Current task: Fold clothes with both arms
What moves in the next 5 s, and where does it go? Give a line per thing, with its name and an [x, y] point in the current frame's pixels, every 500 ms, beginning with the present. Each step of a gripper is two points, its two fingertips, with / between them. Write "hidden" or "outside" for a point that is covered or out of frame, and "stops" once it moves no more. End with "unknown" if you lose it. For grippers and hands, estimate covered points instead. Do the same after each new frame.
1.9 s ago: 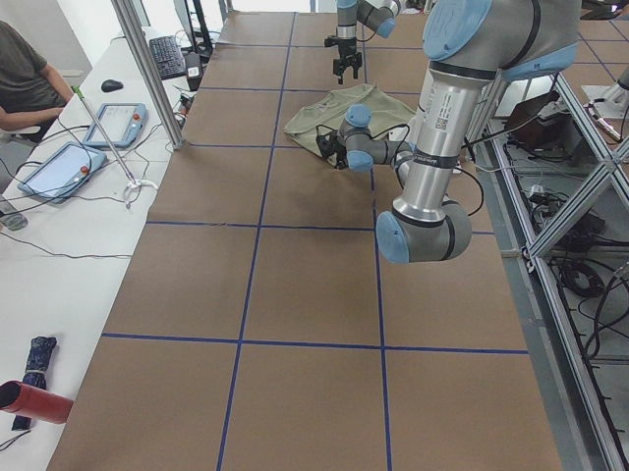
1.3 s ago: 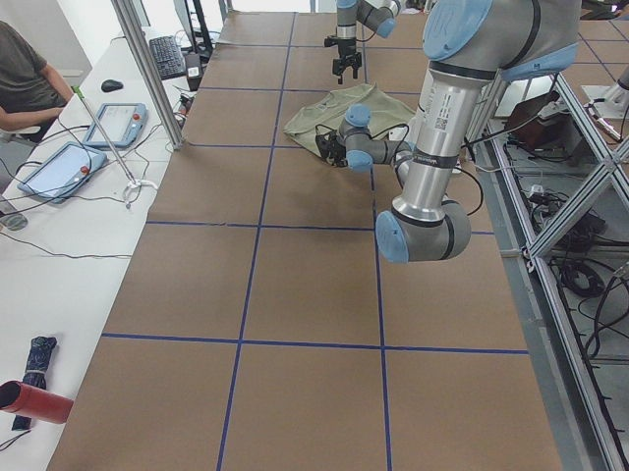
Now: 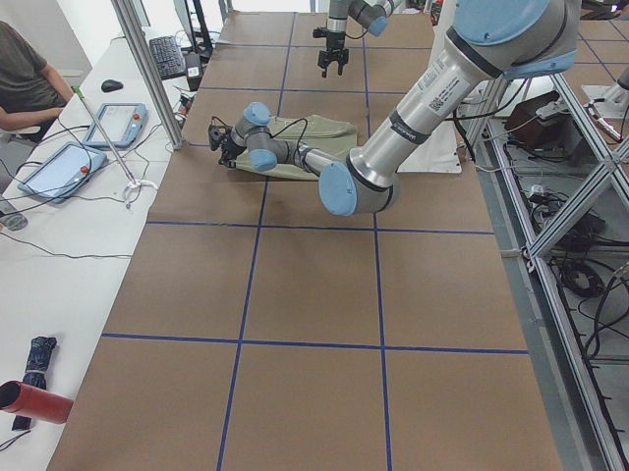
robot's left gripper: [223, 164]/[222, 164] [210, 163]/[210, 161] [222, 164]/[221, 150] [231, 171]/[230, 155] [232, 179]/[231, 164] [232, 184]/[231, 169] [232, 185]/[230, 170] [231, 185]/[230, 169] [231, 184]/[229, 169] [232, 182]/[230, 167] [232, 178]/[231, 163]
robot's right gripper: [325, 79]/[340, 76] [314, 78]/[329, 77] [307, 93]/[321, 90] [324, 115]/[329, 105] [334, 127]/[332, 113] [331, 138]/[328, 123] [334, 140]/[331, 124] [336, 138]/[333, 122] [338, 116]/[334, 101] [329, 110]/[324, 95] [305, 126]/[303, 111]

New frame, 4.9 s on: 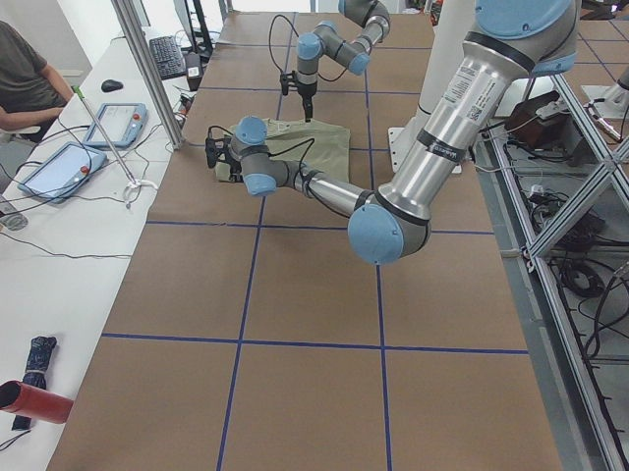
robot's left gripper: [232, 179]/[231, 164] [233, 177]/[232, 161] [233, 177]/[232, 161] [233, 177]/[232, 161] [233, 173]/[232, 157] [239, 167]/[238, 151] [252, 160]/[251, 143] [259, 155]/[258, 138] [267, 151]/[266, 134] [268, 151]/[267, 134] [271, 155]/[269, 137]
robot's right gripper: [309, 122]/[306, 106] [293, 135]/[292, 119] [286, 137]/[285, 121] [284, 134]/[283, 118] [284, 115]/[282, 100] [273, 117]/[272, 102] [259, 130]/[261, 115] [281, 129]/[289, 119] [316, 122]/[328, 116] [334, 127]/[347, 122] [337, 130]/[349, 126]

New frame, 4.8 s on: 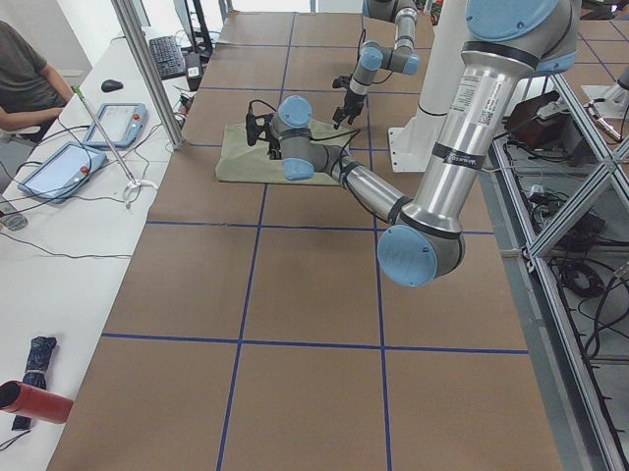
olive green shirt: [283, 150] [283, 150] [283, 150] [285, 150] [287, 149] [288, 149] [288, 149] [288, 149] [288, 149] [293, 148] [298, 147]
robot's left gripper: [270, 154]/[269, 136] [271, 155]/[270, 138] [272, 157]/[271, 139] [278, 158]/[276, 140] [322, 163]/[317, 148] [351, 171]/[345, 158] [355, 179]/[348, 166] [357, 181]/[351, 169] [355, 177]/[354, 175] [355, 172]/[354, 172] [363, 154]/[362, 154]
robot's right gripper: [336, 129]/[349, 125] [337, 132]/[349, 127] [341, 132]/[345, 131] [342, 129]/[343, 129] [344, 122]/[345, 122] [346, 121]/[346, 121] [346, 121]/[346, 121] [346, 121]/[346, 121] [346, 121]/[347, 121] [347, 122]/[347, 122] [355, 121]/[355, 121]

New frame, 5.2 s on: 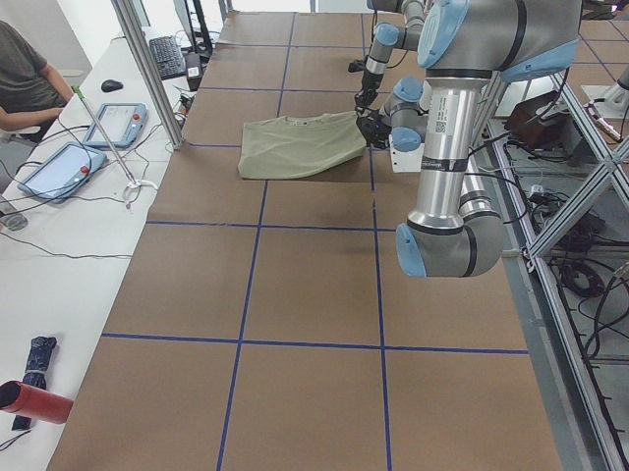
olive green shirt: [300, 146] [298, 146] [295, 146] [289, 148] [283, 149] [279, 149] stops
robot's left gripper: [368, 146]/[368, 145] [365, 136]/[365, 136] [337, 135]/[337, 135] [297, 143]/[297, 143] [280, 151]/[279, 151] [266, 155]/[266, 155] [254, 167]/[253, 166] [231, 184]/[231, 170] [235, 193]/[237, 177] [233, 231]/[242, 214] [220, 278]/[234, 257]
robot's right gripper: [360, 116]/[360, 116] [356, 109]/[356, 109] [333, 105]/[333, 105] [301, 106]/[302, 106] [280, 115]/[281, 115] [269, 117]/[269, 117] [260, 120]/[261, 120] [241, 104]/[250, 100] [247, 77]/[256, 70] [266, 39]/[269, 32] [284, 6]/outside

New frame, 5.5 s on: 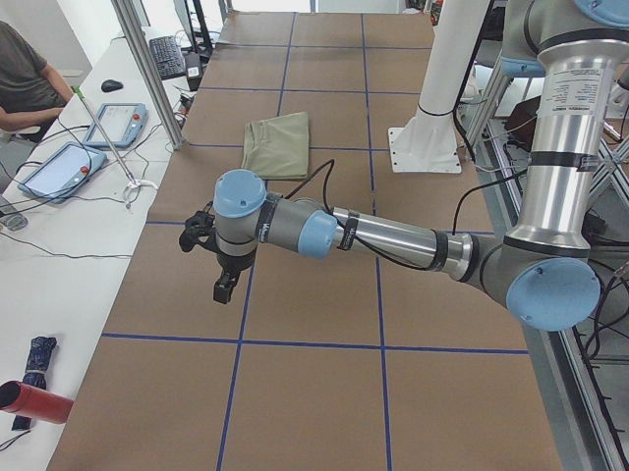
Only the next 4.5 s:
robot's left gripper: [226, 299]/[243, 267] [248, 313]/[261, 280] [253, 315]/[266, 282] [257, 313]/[268, 279] [258, 316]/[269, 282] [254, 314]/[265, 281] [247, 304]/[260, 271] stops

